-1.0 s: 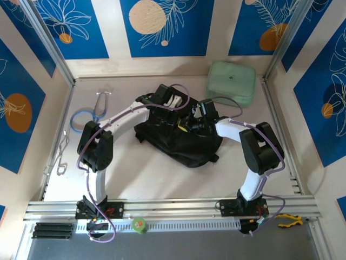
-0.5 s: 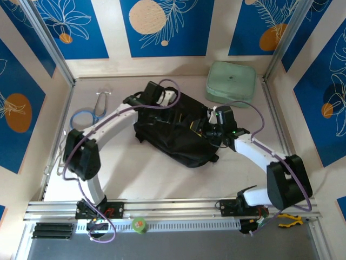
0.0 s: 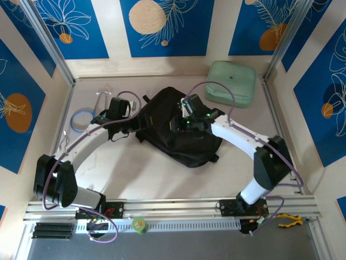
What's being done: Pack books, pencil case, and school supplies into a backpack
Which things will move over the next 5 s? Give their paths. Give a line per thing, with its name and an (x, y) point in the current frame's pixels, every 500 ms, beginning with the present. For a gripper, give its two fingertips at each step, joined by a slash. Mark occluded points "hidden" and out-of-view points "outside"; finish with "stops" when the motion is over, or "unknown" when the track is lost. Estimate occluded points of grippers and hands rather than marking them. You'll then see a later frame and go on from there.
left gripper: (151, 127)/(151, 119) (143, 127)/(143, 120) (143, 126)/(144, 120) (144, 126)/(145, 120) (152, 138)/(158, 129) (167, 137)/(161, 132) (168, 135)/(163, 131) (166, 136)/(165, 133) stops
right gripper: (171, 131)/(171, 122) (164, 141)/(159, 133) (165, 144)/(159, 135) (166, 145)/(162, 135) (168, 138)/(165, 132) (168, 138)/(167, 133) (171, 138)/(169, 133) (172, 136)/(171, 132) (178, 128)/(179, 125) (187, 118)/(187, 115) (189, 115)/(189, 113)

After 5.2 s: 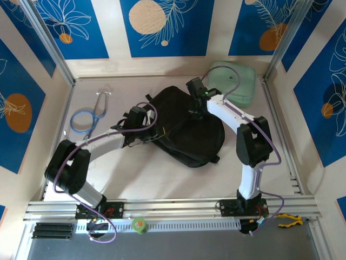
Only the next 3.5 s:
left gripper: (165, 134)/(164, 131) (161, 114)/(160, 111) (143, 103)/(140, 96) (118, 124)/(90, 130) (119, 130)/(90, 132) (124, 129)/(96, 127) (125, 127)/(97, 125) (126, 126)/(98, 123)
right gripper: (190, 114)/(189, 112) (193, 121)/(192, 118) (206, 111)/(207, 103) (222, 124)/(249, 126) (221, 126)/(249, 130) (218, 125)/(246, 128) (218, 123)/(246, 126) (219, 121)/(247, 125)

